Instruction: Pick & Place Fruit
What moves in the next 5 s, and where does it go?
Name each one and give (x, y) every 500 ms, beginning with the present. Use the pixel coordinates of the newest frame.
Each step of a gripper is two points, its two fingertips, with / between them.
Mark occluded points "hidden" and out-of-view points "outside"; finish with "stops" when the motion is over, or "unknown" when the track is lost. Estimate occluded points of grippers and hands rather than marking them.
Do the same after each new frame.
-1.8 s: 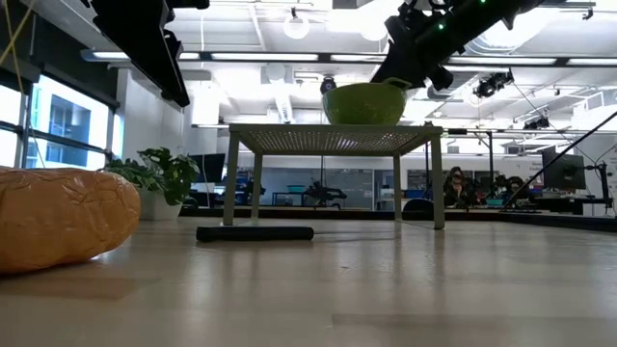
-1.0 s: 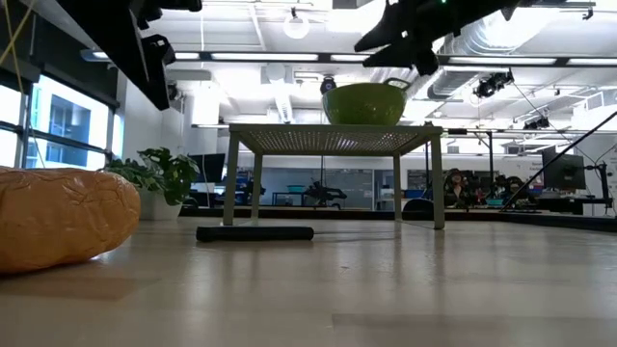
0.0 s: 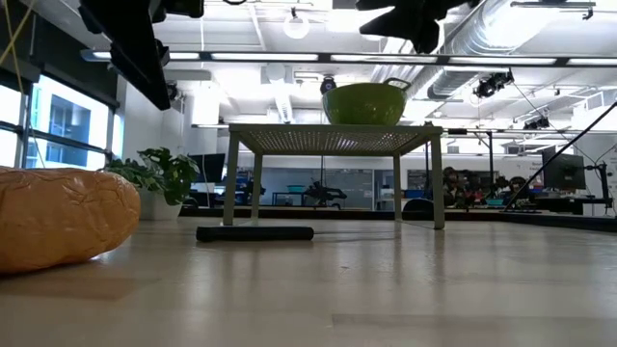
robot's left gripper: (168, 108)/(161, 83) (145, 104)/(145, 64) (107, 76)/(123, 14) outside/(10, 41) outside outside/(3, 151) outside outside outside outside outside
robot's right gripper: (360, 9)/(362, 28) outside/(381, 23) outside/(392, 13) outside/(395, 16) stops

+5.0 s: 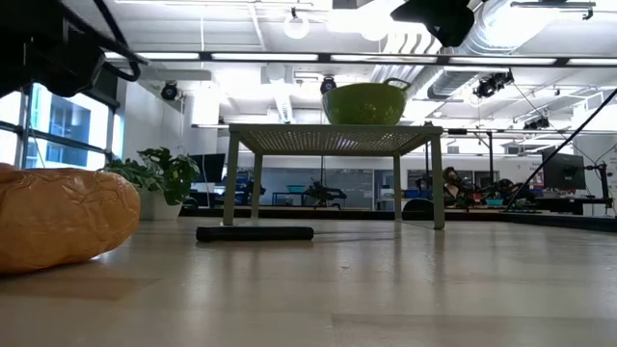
orange-brown sweet potato: (3, 197) (37, 144) (120, 78) (211, 50) (287, 38) (304, 16) (312, 26) (326, 56) (337, 79) (338, 81) hidden
robot's left gripper: outside (18, 150)/(40, 135) (124, 74)/(139, 47) (225, 63)/(241, 40) (286, 42)/(298, 18) (295, 17)/outside (311, 36)/(322, 22) (332, 63)/(345, 51) (329, 85)/(342, 77) stops
robot's right gripper: outside/(395, 17) outside/(396, 19) outside/(421, 25) (479, 6)/(458, 38) (490, 1)/(465, 34) (475, 10)/(455, 38) (462, 15)/(446, 41) stops

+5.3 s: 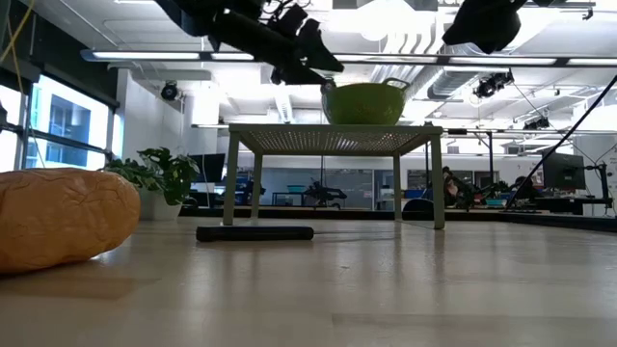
robot's left gripper: (325, 79)/(342, 68) (316, 54)/(325, 37) (306, 44)/(309, 9) (293, 11)/outside (251, 34)/outside (210, 77)/(213, 32) (206, 82)/(210, 39) (206, 83)/(212, 39) (206, 83)/(212, 39) (206, 83)/(211, 40) (204, 83)/(204, 41)
robot's right gripper: (466, 13)/(449, 40) outside outside outside outside/(474, 22) outside/(533, 53) outside/(586, 175) outside outside outside outside

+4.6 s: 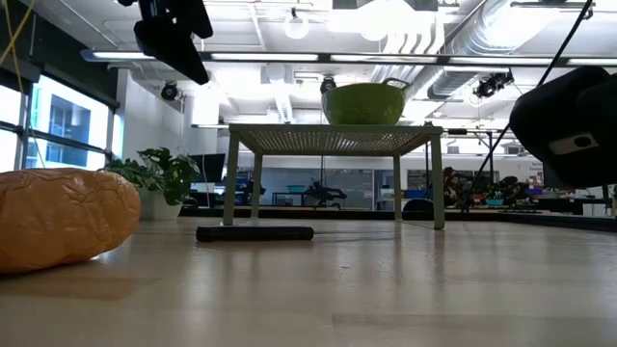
dark avocado: hidden hidden hidden hidden (381, 11) (382, 55) (383, 75) (387, 87) stops
robot's left gripper: (207, 82)/(210, 40) (205, 83)/(203, 41) (209, 81)/(201, 41) (212, 79)/(197, 42) (215, 77)/(193, 44) (215, 78)/(191, 46) (214, 78)/(190, 45) (215, 77)/(192, 44) (209, 77)/(182, 37) (153, 73)/outside (64, 101)/(129, 31)
robot's right gripper: outside outside/(611, 125) outside outside (374, 5)/(380, 15) (375, 54)/(388, 57) (377, 71)/(390, 77) (374, 70)/(393, 80) (376, 45)/(394, 59) (391, 14)/(399, 37) outside/(402, 24)

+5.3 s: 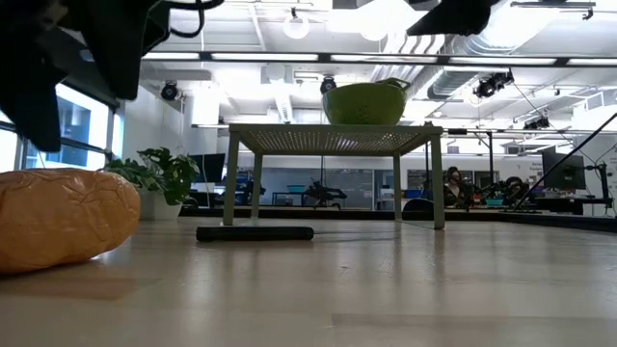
large orange sweet potato: (58, 220) (59, 219) (59, 218) (94, 199) (181, 150) (267, 102) (312, 69) (328, 47) (339, 40) (343, 62) (346, 80)
robot's left gripper: (53, 151)/(127, 103) (23, 217)/(108, 189) outside/(62, 256) outside/(41, 259) (108, 219)/(134, 206) (265, 129)/(286, 103) (332, 95)/(348, 71) (351, 58)/(364, 38) (340, 55)/(351, 46) (343, 86)/(353, 81) (344, 97)/(356, 92)
robot's right gripper: (409, 2)/(409, 31) (426, 4)/(420, 34) outside/(425, 29) outside/(433, 22) (471, 5)/(449, 38) (477, 18)/(455, 48) (476, 18)/(455, 48) (469, 24)/(451, 52) (459, 32)/(446, 57) stops

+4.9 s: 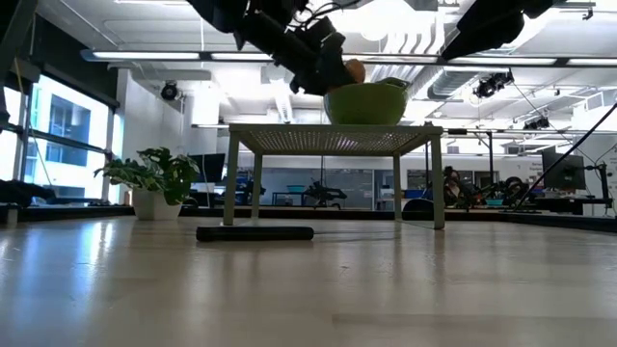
robot's left gripper: (344, 95)/(356, 90) (344, 97)/(358, 90) (340, 87)/(354, 78) (321, 82)/(333, 72) (293, 91)/(306, 80) (276, 70)/(292, 44) (260, 129)/(280, 108) (245, 178)/(264, 164) (244, 220)/(260, 218) (237, 237)/(254, 241) (212, 254)/(220, 266)
robot's right gripper: (459, 32)/(446, 57) (459, 32)/(446, 56) (459, 32)/(446, 56) (459, 31)/(446, 57) (460, 31)/(447, 57) (458, 30)/(448, 58) (474, 33)/(456, 65) (496, 40)/(469, 72) stops

